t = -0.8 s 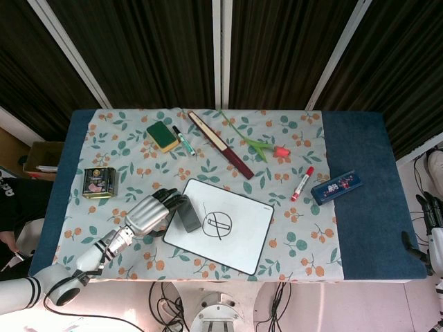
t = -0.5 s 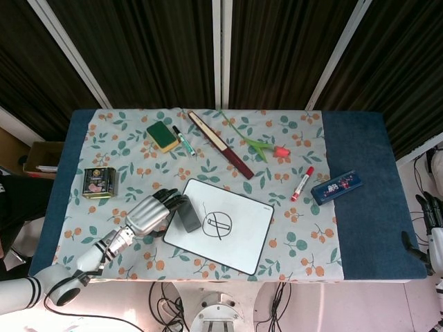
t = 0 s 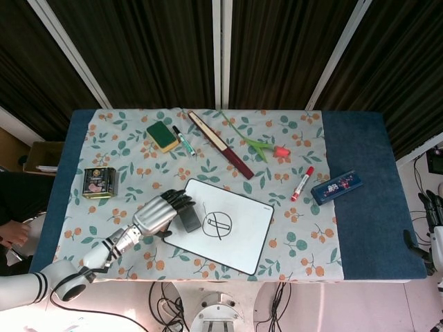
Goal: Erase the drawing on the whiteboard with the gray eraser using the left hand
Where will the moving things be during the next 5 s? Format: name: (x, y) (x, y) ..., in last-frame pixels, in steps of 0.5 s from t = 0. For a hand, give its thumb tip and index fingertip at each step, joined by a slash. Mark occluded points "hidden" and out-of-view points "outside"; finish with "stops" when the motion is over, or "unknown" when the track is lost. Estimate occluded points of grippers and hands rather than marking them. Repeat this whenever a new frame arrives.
gray eraser: (188, 214) (188, 214) (186, 215) (186, 216) (187, 216) (188, 216) (196, 218) (200, 229) (205, 234) (214, 231) (228, 230)
left robot hand: (172, 233)/(195, 203) (175, 232)/(198, 207) (178, 230)/(198, 212) (181, 230)/(197, 215) (182, 229)/(197, 214) (184, 227)/(199, 213) (191, 229)/(206, 216) (195, 241)/(212, 232) (200, 246)/(218, 239) (209, 243)/(227, 237) (224, 241)/(242, 236)
human hand: (29, 229)/(24, 243) (22, 226)/(18, 238) (21, 225)/(17, 236) (21, 224)/(17, 235) (23, 227)/(17, 241) (14, 226)/(11, 240) (13, 229)/(12, 239) stops

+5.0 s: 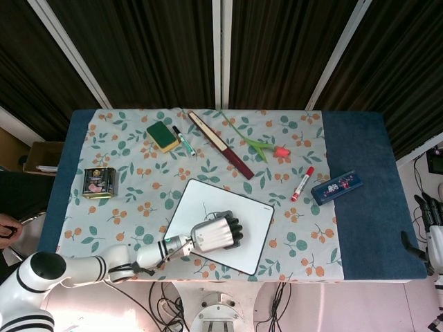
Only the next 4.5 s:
gray eraser: (228, 230) (224, 219) (211, 209) (198, 207) (202, 222) (202, 233) (168, 198) (150, 192) stops
left robot hand: (224, 241)/(242, 236) (220, 231)/(238, 225) (208, 221)/(226, 214) (195, 218)/(212, 212) (198, 233)/(217, 228) (198, 245)/(217, 241) (167, 210)/(183, 200) (149, 204)/(166, 189) (144, 203)/(166, 180) (113, 197)/(136, 163)

